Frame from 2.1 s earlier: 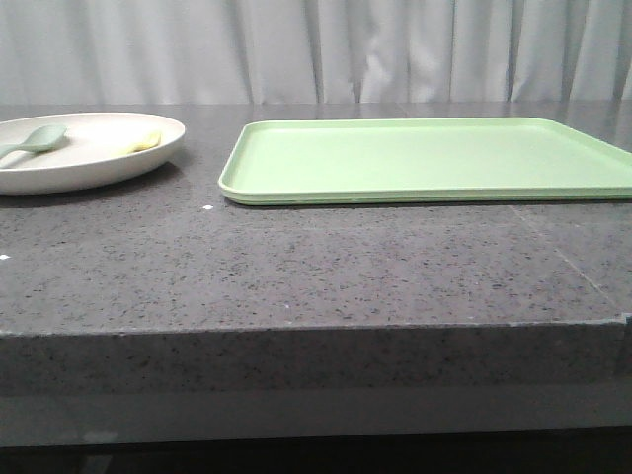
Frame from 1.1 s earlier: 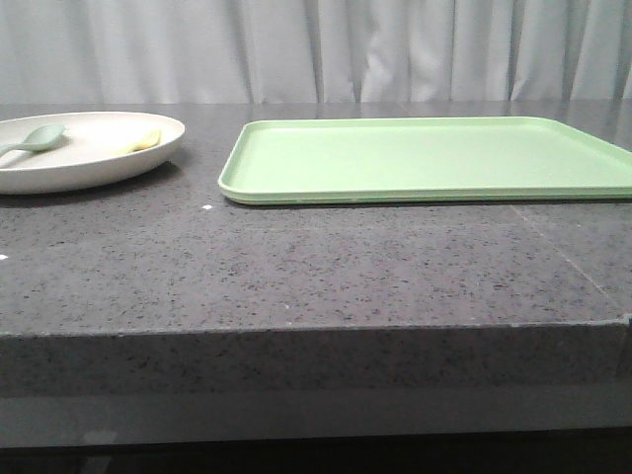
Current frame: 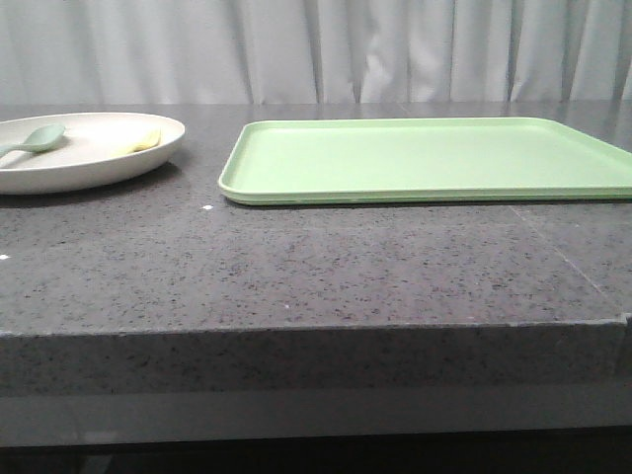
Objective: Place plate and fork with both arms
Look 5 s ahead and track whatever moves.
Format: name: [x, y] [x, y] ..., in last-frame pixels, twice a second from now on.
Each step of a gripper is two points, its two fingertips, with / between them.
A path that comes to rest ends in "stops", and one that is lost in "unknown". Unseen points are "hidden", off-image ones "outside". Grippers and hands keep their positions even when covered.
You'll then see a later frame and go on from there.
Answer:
cream round plate: [69, 152] [69, 152] [69, 152] [69, 152] [69, 152] [69, 152] [69, 152] [69, 152] [74, 150] [84, 143] [159, 127]
yellow plastic fork: [136, 146] [136, 146] [136, 146] [136, 146] [136, 146] [136, 146] [136, 146] [136, 146] [141, 145] [147, 145] [224, 128]
pale green spoon: [25, 144] [25, 144] [25, 144] [25, 144] [25, 144] [25, 144] [25, 144] [25, 144] [29, 141] [41, 131] [114, 117]
robot's left gripper: outside outside outside outside outside outside outside outside outside outside [8, 106]/[11, 104]

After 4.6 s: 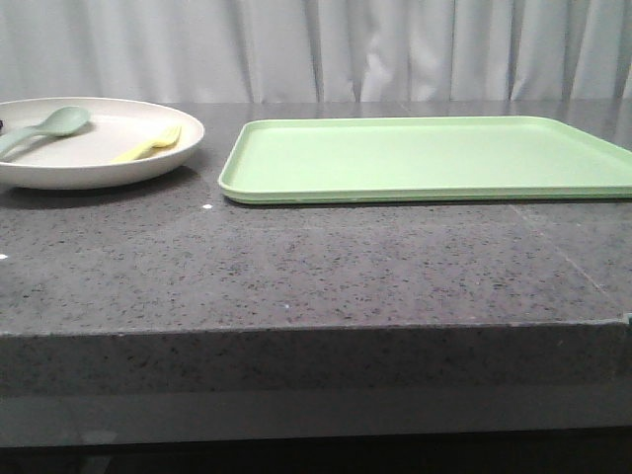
cream round plate: [86, 142] [172, 124] [258, 106] [352, 97] [385, 123] [396, 143] stops
yellow plastic fork: [148, 145] [236, 125] [325, 106] [408, 97] [439, 123] [447, 144] stops
pale green spoon: [42, 129] [126, 114] [211, 100] [299, 94] [327, 118] [339, 137] stops
robot's left gripper: outside [20, 106]/[22, 105] [161, 105]/[164, 103] [248, 91]/[250, 89] [280, 141]/[282, 139] [281, 141]/[290, 136] [267, 96]/[294, 81] outside outside outside outside

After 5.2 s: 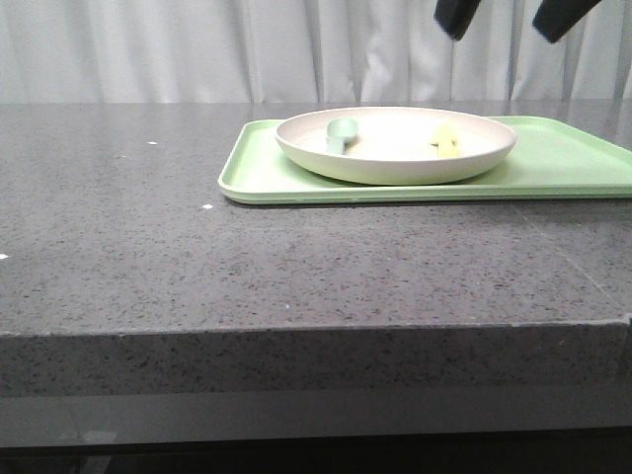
yellow plastic fork: [446, 145] [446, 145] [446, 145] [446, 145] [446, 145] [443, 146] [436, 146] [431, 147] [483, 134] [548, 118] [600, 123]
robot's right gripper: [473, 12]/[551, 21] [430, 75]/[497, 74] [430, 106]/[492, 106] [414, 125]/[474, 127] [413, 134]/[472, 136] [415, 139]/[464, 142] [424, 139]/[452, 141] [429, 139]/[446, 140] [439, 128]/[456, 129] [513, 44]/[532, 44] [594, 113]/[613, 114]

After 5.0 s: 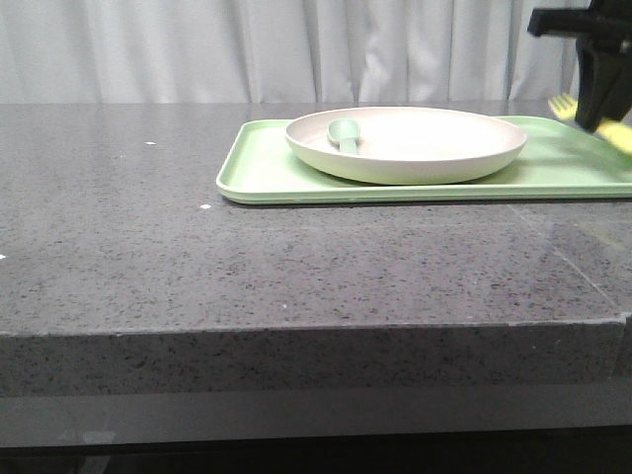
yellow plastic fork: [599, 124] [579, 155] [575, 159] stops
robot's right gripper: [593, 114]/[613, 115] [569, 146]/[586, 147] [559, 130]/[601, 135] outside outside outside outside outside stops

